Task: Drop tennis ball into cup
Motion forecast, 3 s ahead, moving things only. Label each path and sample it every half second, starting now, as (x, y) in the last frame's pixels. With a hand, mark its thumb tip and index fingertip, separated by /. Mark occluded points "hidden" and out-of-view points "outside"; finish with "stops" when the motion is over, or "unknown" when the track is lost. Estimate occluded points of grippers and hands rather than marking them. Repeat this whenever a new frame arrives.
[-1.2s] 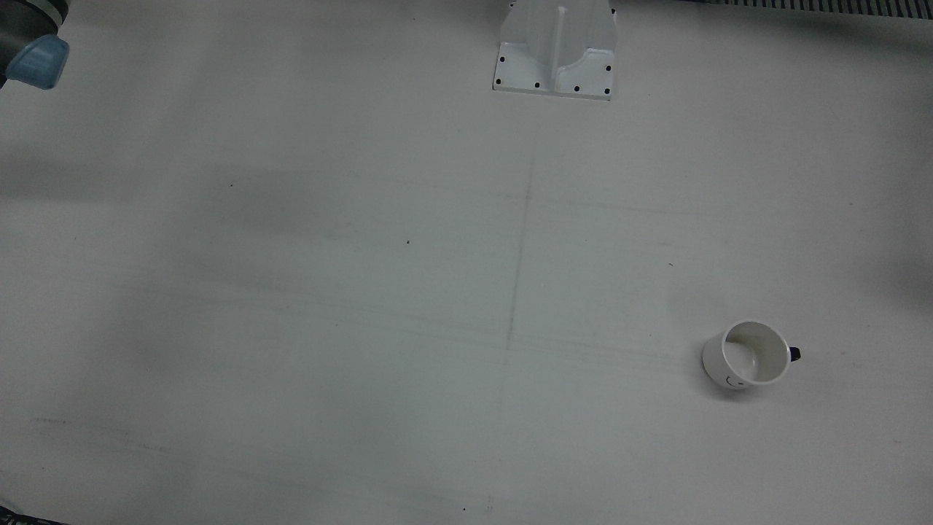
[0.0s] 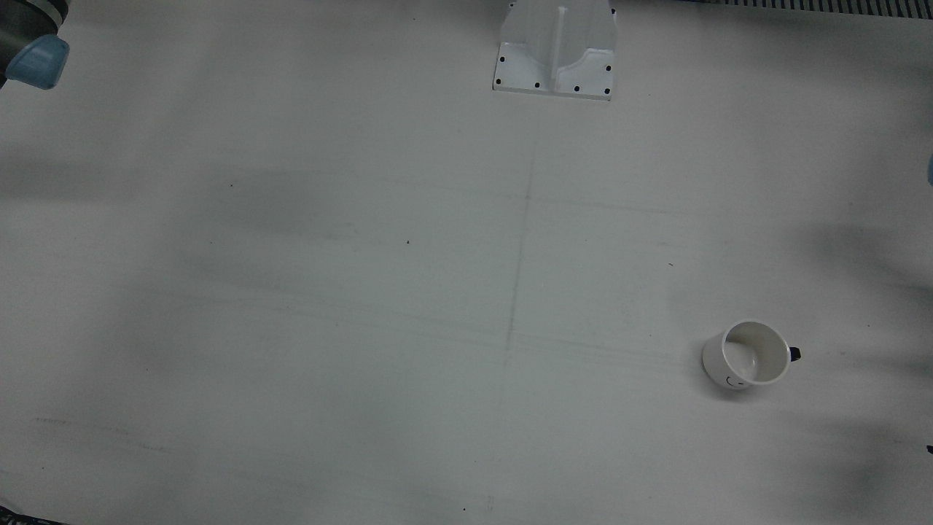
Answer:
yellow tennis ball: hidden (832, 365) (824, 359) (814, 353) (793, 353) (764, 358) (742, 362)
five-fingered robot hand: outside (806, 337)/(787, 359) (798, 333)/(780, 354) (788, 329)/(771, 348) outside outside outside

